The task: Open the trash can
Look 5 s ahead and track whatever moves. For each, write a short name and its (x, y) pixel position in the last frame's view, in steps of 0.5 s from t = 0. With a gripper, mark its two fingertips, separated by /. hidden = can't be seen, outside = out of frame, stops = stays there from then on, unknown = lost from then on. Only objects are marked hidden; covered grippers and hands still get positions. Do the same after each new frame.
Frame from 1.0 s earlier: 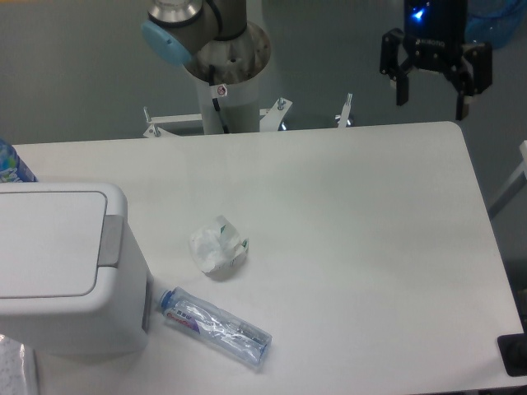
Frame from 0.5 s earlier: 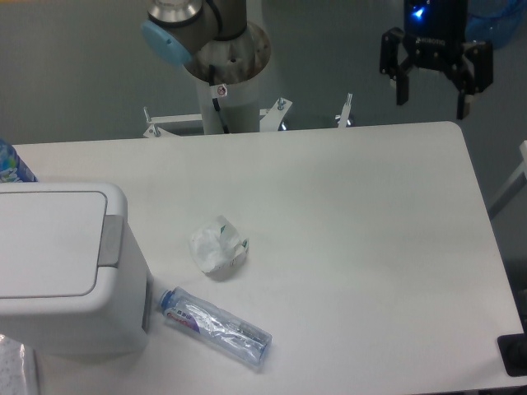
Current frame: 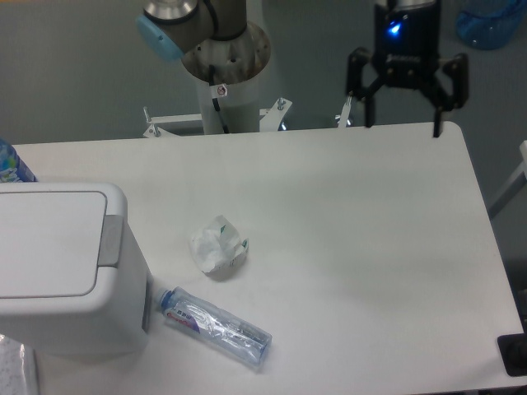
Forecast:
gripper: (426, 157)/(363, 147) (383, 185)/(317, 178) (326, 222)/(260, 217) (262, 249)/(196, 243) (221, 266)/(153, 263) (198, 270)/(131, 269) (186, 272)/(119, 270) (181, 275)/(115, 272) (174, 277)/(108, 274) (173, 277)/(108, 274) (197, 274)/(128, 270)

